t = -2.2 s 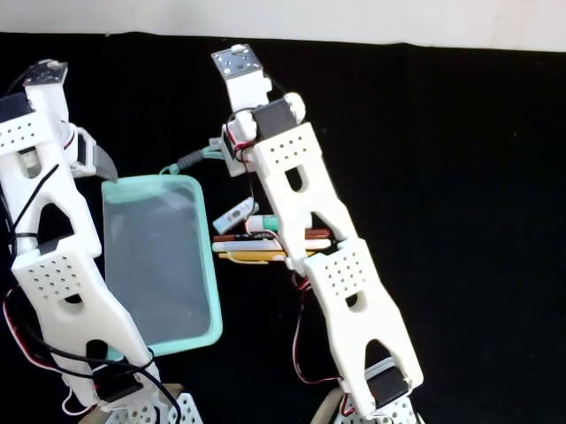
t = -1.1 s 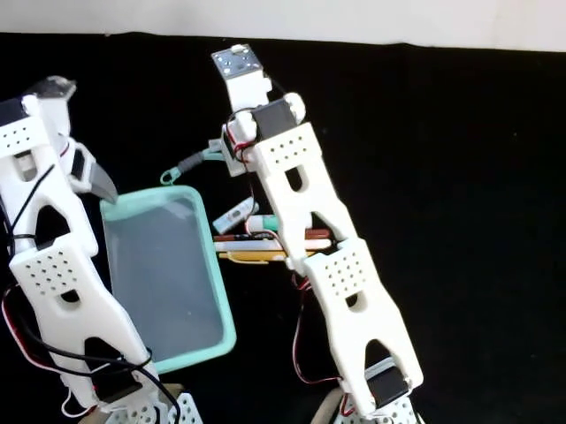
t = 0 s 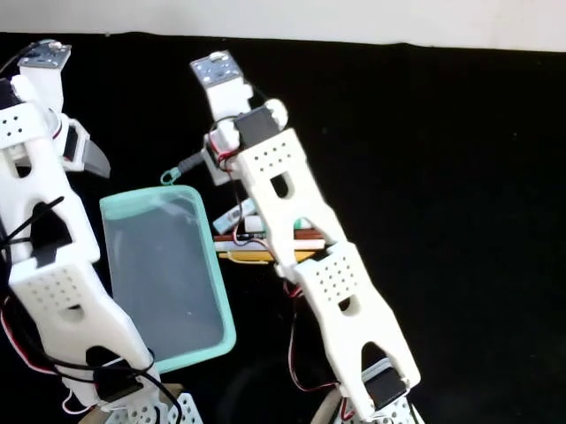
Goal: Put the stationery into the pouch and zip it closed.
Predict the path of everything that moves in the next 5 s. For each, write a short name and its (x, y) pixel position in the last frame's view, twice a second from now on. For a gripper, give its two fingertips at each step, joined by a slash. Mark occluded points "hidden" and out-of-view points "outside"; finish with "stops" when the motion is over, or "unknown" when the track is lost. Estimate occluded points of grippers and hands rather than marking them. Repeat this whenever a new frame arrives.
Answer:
translucent teal zip pouch: (166, 281) (166, 281) (166, 282) (162, 283) (156, 286) (148, 292) (129, 294) (138, 296) (142, 293) (138, 297) (132, 302)
left gripper: (109, 178)/(99, 177) (119, 181)/(105, 181) (127, 188)/(113, 187) (126, 194)/(118, 193) (118, 209)/(111, 207) (107, 240)/(99, 237) (71, 268)/(62, 266) (92, 275)/(83, 270) (105, 268)/(97, 261) (100, 278)/(91, 272) (91, 293)/(82, 289)
right gripper: (231, 178)/(239, 175) (225, 181)/(233, 178) (222, 183)/(230, 179) (222, 183)/(230, 179) (222, 183)/(230, 179) (220, 184)/(228, 180) (211, 189)/(219, 185) stops

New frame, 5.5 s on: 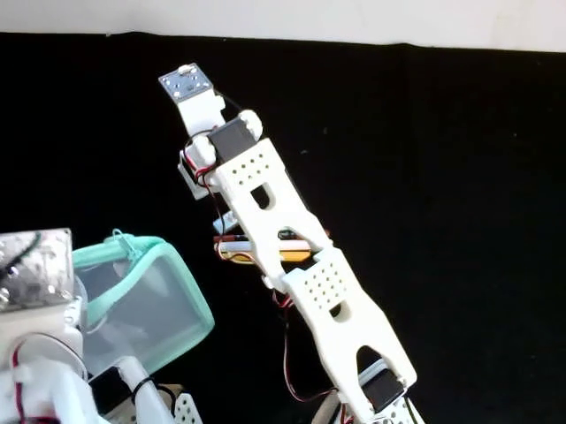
translucent teal zip pouch: (126, 307) (126, 314) (116, 314) (111, 311) (88, 299) (66, 288) (43, 267) (35, 215) (94, 189) (131, 182) (133, 191)
left gripper: (83, 308)/(73, 307) (106, 334)/(7, 312) (95, 342)/(34, 344) (89, 347)/(78, 346) (82, 336)/(71, 334) (75, 324)/(64, 323) (61, 301)/(51, 299) (42, 237)/(31, 233) (90, 198)/(82, 194) (118, 193)/(109, 188) (115, 207)/(106, 204)
right gripper: (209, 191)/(217, 186) (209, 191)/(217, 186) (209, 191)/(217, 186) (209, 191)/(217, 186) (209, 191)/(217, 186) (209, 191)/(217, 186) (209, 191)/(217, 186) (218, 186)/(226, 182) (259, 166)/(267, 164) (285, 158)/(293, 156) (290, 156)/(298, 155)

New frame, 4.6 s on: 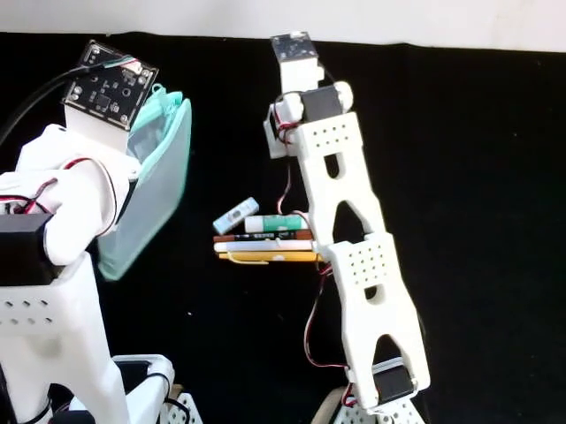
translucent teal zip pouch: (138, 181) (131, 193) (124, 205) (118, 201) (111, 172) (104, 144) (140, 136) (185, 150) (193, 144) (170, 136) (144, 132)
left gripper: (123, 192)/(114, 187) (113, 211)/(105, 208) (103, 231)/(95, 228) (97, 228)/(89, 225) (97, 189)/(89, 185) (97, 151)/(89, 146) (134, 142)/(128, 135) (180, 156)/(174, 149) (175, 142)/(168, 137) (143, 130)/(136, 126) (110, 125)/(102, 122)
right gripper: (290, 156)/(298, 155) (290, 156)/(298, 155) (290, 156)/(298, 155) (289, 157)/(297, 155) (287, 157)/(295, 155) (284, 158)/(292, 156) (297, 155)/(305, 154) (311, 153)/(319, 152) stops

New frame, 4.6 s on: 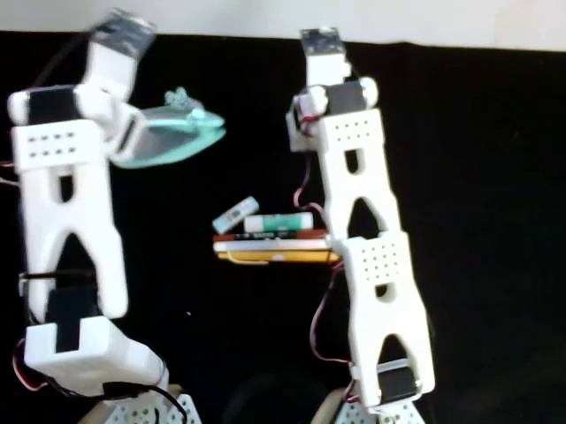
translucent teal zip pouch: (164, 134) (139, 131) (134, 128) (153, 130) (164, 135) (162, 125) (156, 133) (153, 163) (149, 159) (149, 137) (149, 125)
left gripper: (135, 128)/(128, 125) (104, 124)/(96, 121) (90, 120)/(82, 117) (108, 111)/(100, 108) (118, 123)/(110, 121) (121, 116)/(114, 115) (106, 125)/(99, 124) (103, 153)/(95, 152) (106, 143)/(98, 143) (110, 130)/(102, 130) (112, 123)/(104, 123)
right gripper: (311, 153)/(319, 152) (308, 153)/(316, 153) (306, 154)/(314, 153) (306, 154)/(314, 153) (302, 154)/(310, 153) (294, 156)/(302, 154) (292, 156)/(300, 155) (286, 158)/(294, 156) (272, 163)/(280, 160) (273, 188)/(280, 180) (276, 208)/(284, 194)

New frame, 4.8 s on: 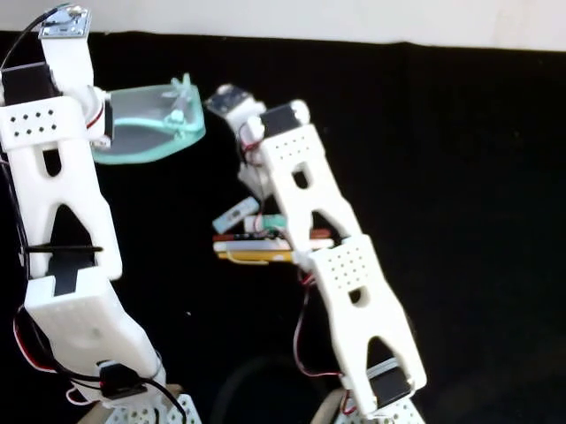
translucent teal zip pouch: (149, 125) (149, 125) (149, 125) (147, 125) (146, 125) (144, 125) (146, 127) (145, 127) (146, 126) (146, 122) (171, 105)
green and white glue stick: (279, 223) (279, 223) (279, 223) (276, 222) (272, 220) (268, 219) (265, 219) (256, 190) (234, 148) (217, 112) (209, 79)
brown and black marker: (272, 236) (272, 236) (272, 236) (271, 234) (269, 232) (268, 229) (267, 225) (256, 195) (233, 151) (210, 113) (198, 66)
light blue eraser: (235, 215) (235, 215) (235, 215) (234, 212) (232, 208) (230, 204) stops
left gripper: (112, 123)/(104, 123) (112, 123)/(104, 123) (112, 123)/(104, 123) (111, 123)/(103, 123) (108, 124)/(100, 124) (105, 125)/(97, 125) (110, 132)/(102, 132) (110, 132)/(102, 132) (111, 130)/(103, 131) (113, 119)/(105, 121) (148, 101)/(140, 102)
right gripper: (273, 203)/(280, 193) (280, 216)/(288, 197) (287, 230)/(297, 202) (285, 236)/(294, 206) (277, 237)/(285, 208) (270, 238)/(275, 211) (267, 230)/(272, 212) (256, 202)/(267, 187) (231, 160)/(247, 149) (208, 124)/(227, 114) (196, 84)/(220, 75)

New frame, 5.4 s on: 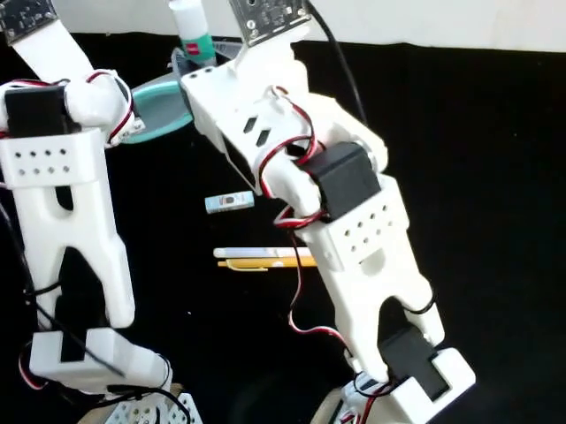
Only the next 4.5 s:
translucent teal zip pouch: (164, 106) (147, 109) (129, 110) (107, 114) (96, 118) (139, 106) (150, 102) (139, 119) (133, 119) (130, 120)
green and white glue stick: (199, 47) (177, 26) (149, 50) (114, 68) (99, 74) (134, 50) (138, 42) (116, 55) (97, 55) (93, 57)
brown and black marker: (187, 34) (165, 16) (139, 40) (104, 57) (90, 63) (124, 40) (128, 33) (105, 46) (85, 46) (81, 48)
left gripper: (132, 95)/(124, 99) (114, 95)/(107, 100) (98, 98)/(91, 103) (82, 102)/(75, 108) (70, 105)/(63, 111) (113, 87)/(106, 93) (121, 83)/(114, 88) (102, 94)/(95, 100) (84, 97)/(77, 103) (79, 99)/(72, 105)
right gripper: (182, 53)/(212, 45) (159, 29)/(189, 24) (134, 54)/(161, 49) (99, 69)/(126, 64) (83, 72)/(110, 66) (117, 50)/(145, 44) (120, 40)/(148, 34) (98, 54)/(125, 46) (77, 54)/(105, 46) (73, 56)/(101, 48)

